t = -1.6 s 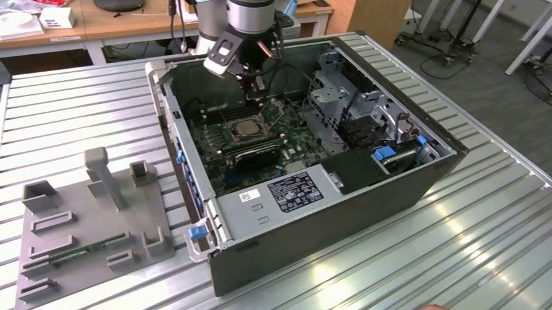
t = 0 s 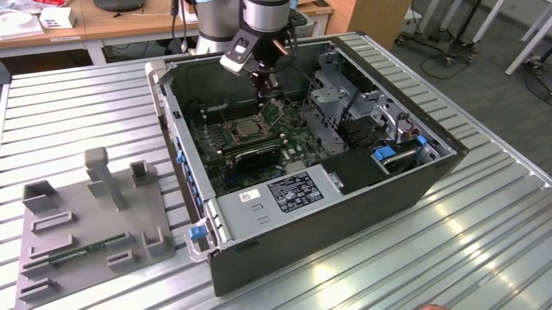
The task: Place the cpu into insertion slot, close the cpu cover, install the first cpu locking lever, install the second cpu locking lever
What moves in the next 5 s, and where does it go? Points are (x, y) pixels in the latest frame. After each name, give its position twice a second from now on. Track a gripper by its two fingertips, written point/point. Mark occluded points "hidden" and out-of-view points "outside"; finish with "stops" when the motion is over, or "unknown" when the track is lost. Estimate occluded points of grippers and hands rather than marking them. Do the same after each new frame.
gripper: (262, 105)/(262, 105) (263, 104)/(263, 104) (263, 104)/(263, 104) (263, 104)/(263, 104) (261, 105)/(261, 105) (257, 108)/(257, 107) (254, 112)/(254, 111) (252, 115)/(252, 115) (252, 118)/(252, 118) stops

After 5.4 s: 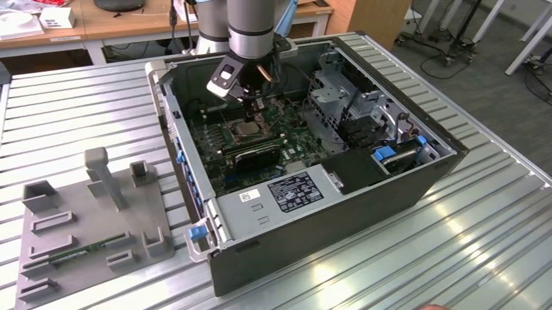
gripper: (251, 123)/(251, 123) (251, 123)/(251, 123) (251, 123)/(251, 123) (251, 122)/(251, 122) (251, 121)/(251, 121) (252, 119)/(251, 119) (252, 117)/(252, 116) (252, 113)/(252, 113) stops

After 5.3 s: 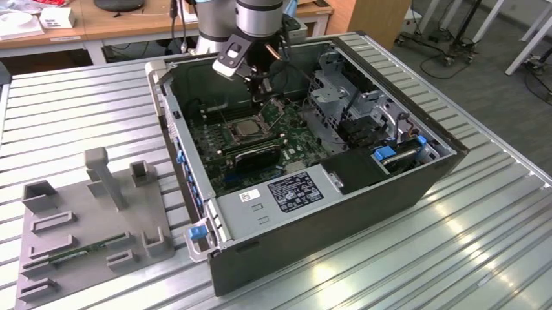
gripper: (257, 109)/(257, 109) (262, 108)/(262, 108) (267, 107)/(267, 107) (272, 105)/(272, 105) (277, 104)/(277, 104) (281, 103)/(281, 103) (286, 102)/(286, 102) (287, 102)/(287, 102) (289, 102)/(289, 102) stops

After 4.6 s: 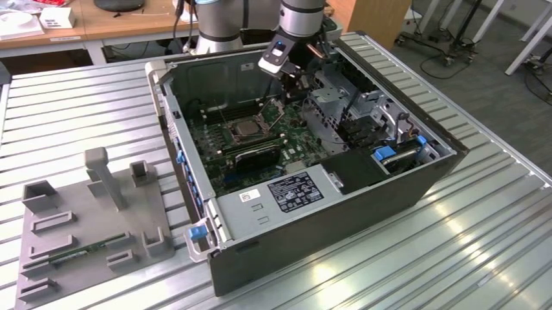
metal cpu socket cover: (273, 113) (273, 113) (271, 112) (269, 112) (260, 116) (250, 126) stops
gripper: (289, 104)/(289, 104) (288, 106)/(288, 106) (287, 107)/(287, 106) (282, 108)/(282, 108) (274, 110)/(274, 109) (266, 112)/(266, 112) (263, 113)/(263, 112) (262, 113)/(262, 113) stops

